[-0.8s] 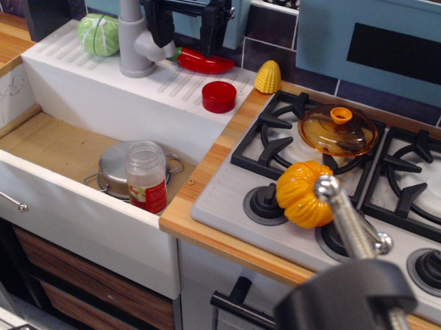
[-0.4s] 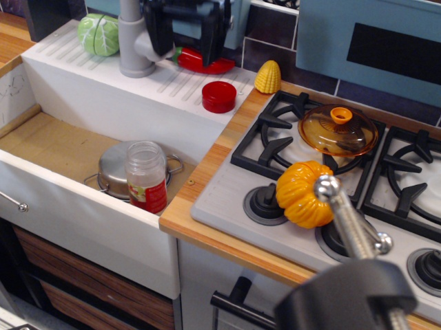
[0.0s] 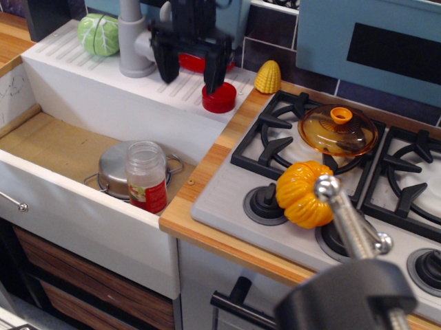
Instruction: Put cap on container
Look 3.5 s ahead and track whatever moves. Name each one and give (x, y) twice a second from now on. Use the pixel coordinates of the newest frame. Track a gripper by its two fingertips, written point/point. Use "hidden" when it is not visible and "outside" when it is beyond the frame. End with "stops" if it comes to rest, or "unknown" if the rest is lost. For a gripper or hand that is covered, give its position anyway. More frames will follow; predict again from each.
red cap: (219, 97) (219, 97) (218, 96) (220, 94) (223, 93) (179, 104) (150, 119) (142, 141)
black robot gripper: (169, 82)/(212, 93) (178, 95)/(220, 104) (189, 99)/(230, 104) (198, 98)/(239, 104) (203, 96)/(243, 102) (161, 105)/(199, 115) (133, 118)/(170, 132) (126, 139)/(160, 155)

